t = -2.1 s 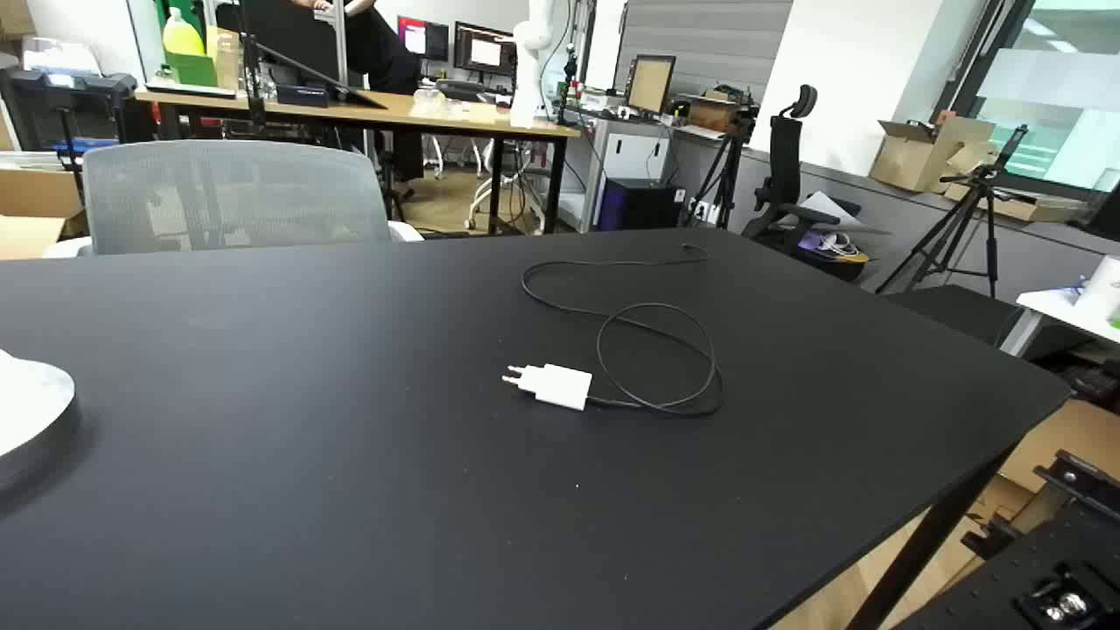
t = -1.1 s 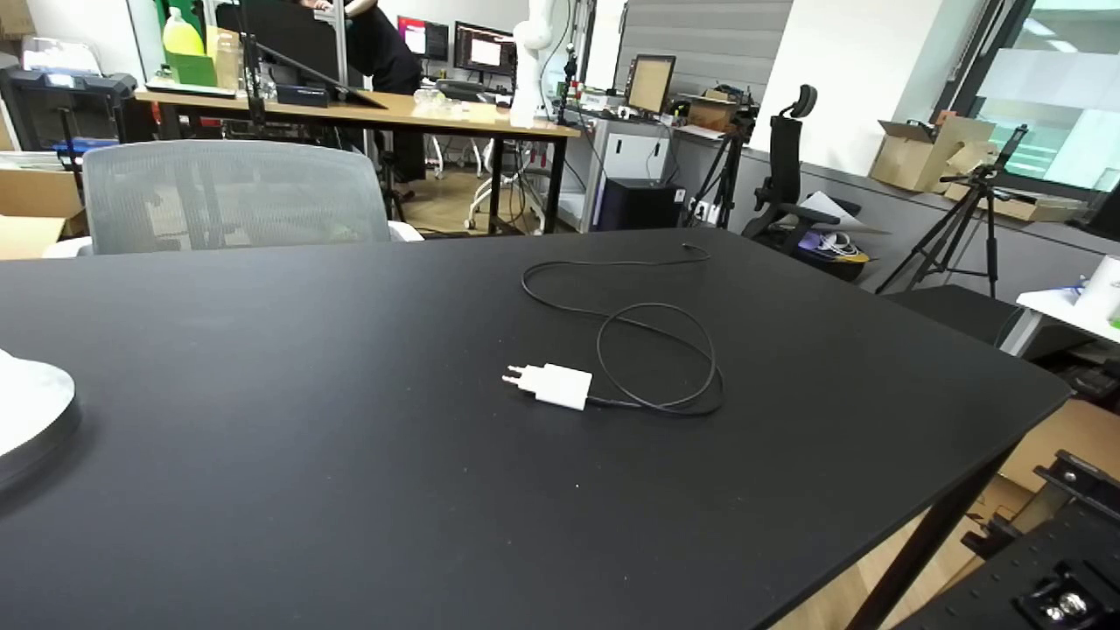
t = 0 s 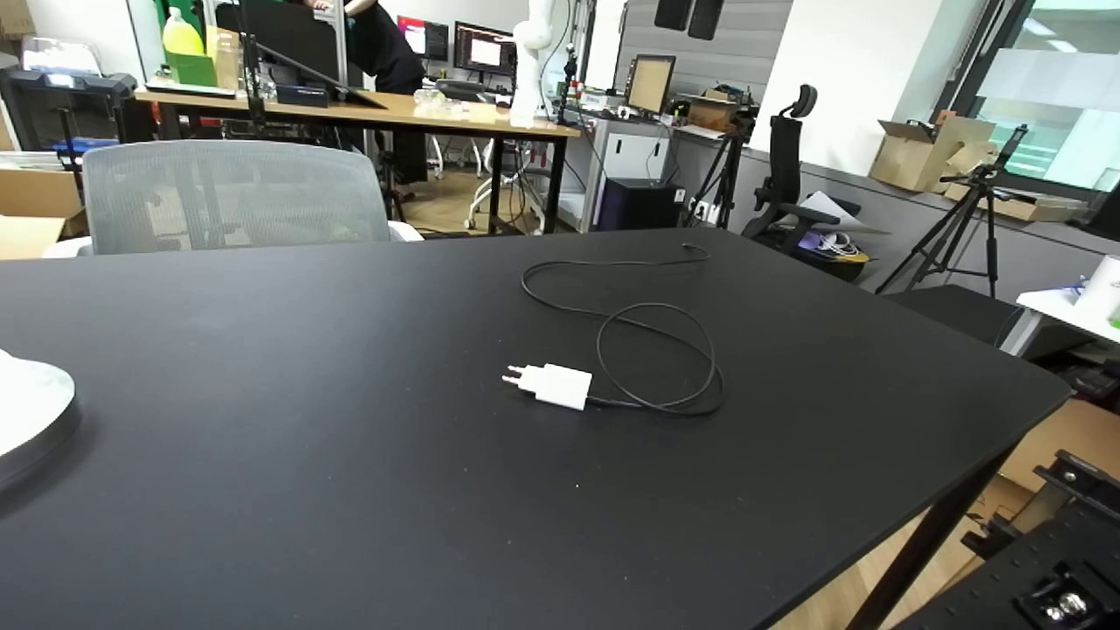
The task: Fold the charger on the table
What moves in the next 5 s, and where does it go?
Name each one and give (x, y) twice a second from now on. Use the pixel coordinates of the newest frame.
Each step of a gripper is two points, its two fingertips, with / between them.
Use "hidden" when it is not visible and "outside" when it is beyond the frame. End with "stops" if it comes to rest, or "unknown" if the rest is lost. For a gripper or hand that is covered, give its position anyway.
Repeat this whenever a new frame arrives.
gripper: (697, 35)/(671, 27) (748, 102)/(726, 96) (781, 133)/(763, 122) (828, 149)/(826, 147) (831, 159)/(835, 158) (778, 140)/(781, 159) (691, 181)/(703, 192) (705, 227)/(729, 229) (711, 233)/(734, 239) (706, 228)/(726, 236) (692, 250)/(714, 259)

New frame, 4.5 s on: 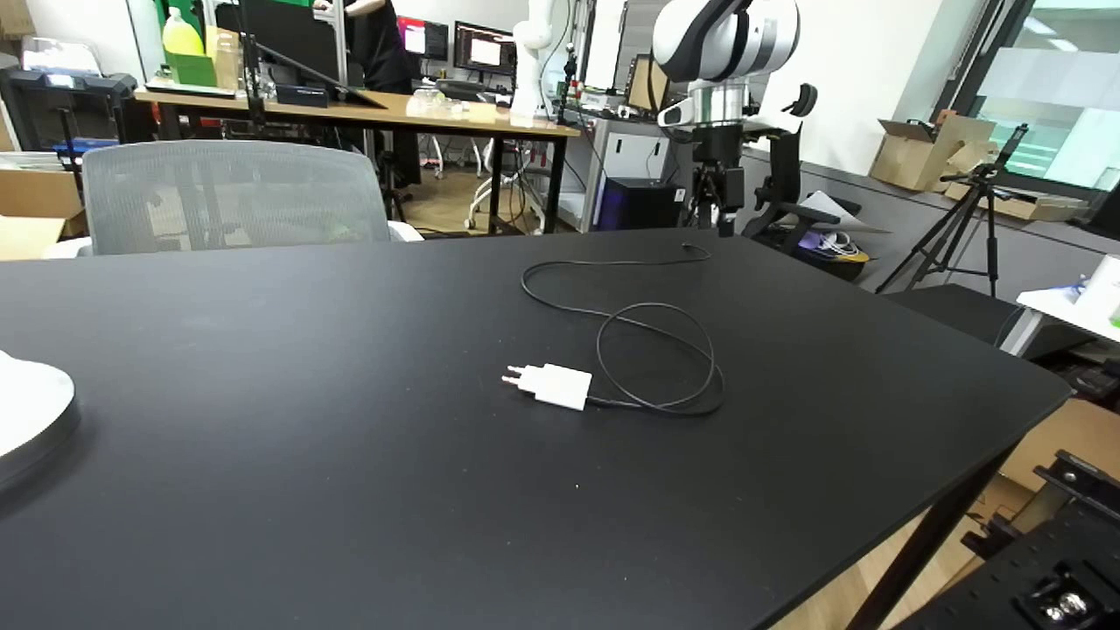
white charger with black cable: (611, 341) (611, 341) (611, 341) (611, 341) (611, 341) (610, 340) (607, 334) (599, 327) (578, 320) (571, 326) (558, 329)
gripper: (705, 229)/(726, 237) (692, 251)/(714, 260) (690, 253)/(713, 262) (684, 253)/(708, 263) (684, 268)/(700, 275) (688, 265)/(691, 266) (692, 253)/(694, 253) (674, 224)/(674, 224) (628, 234)/(627, 233) (627, 251)/(625, 251) (598, 264)/(595, 264)

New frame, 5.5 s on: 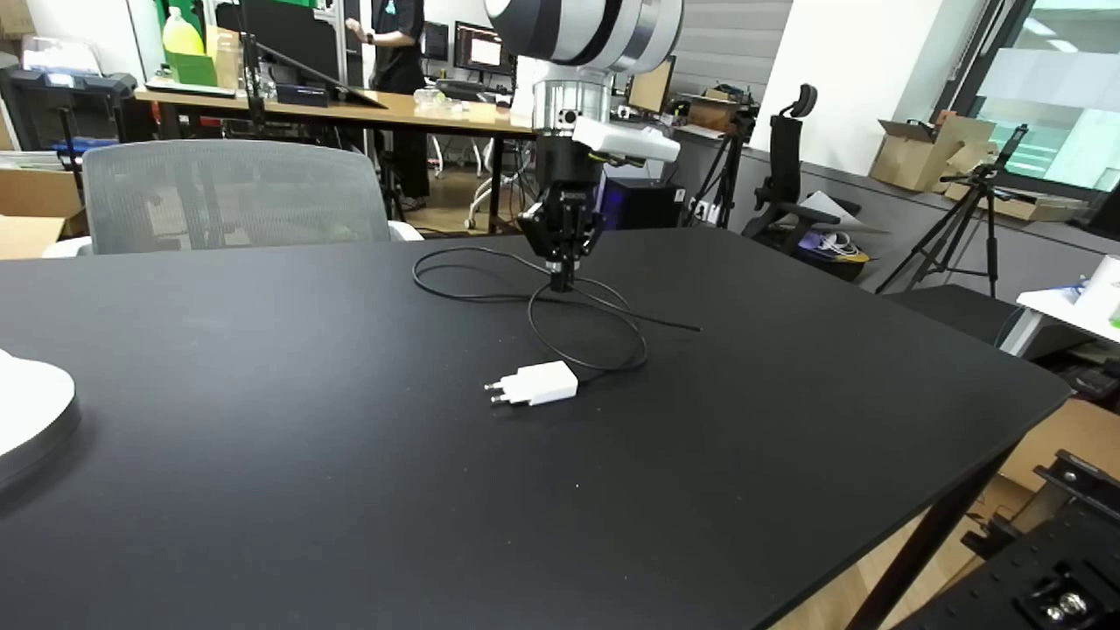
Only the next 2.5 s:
gripper: (563, 291)/(560, 292) (557, 303)/(554, 303) (556, 304)/(553, 304) (549, 305)/(546, 305) (552, 310)/(532, 316) (574, 278)/(538, 292)

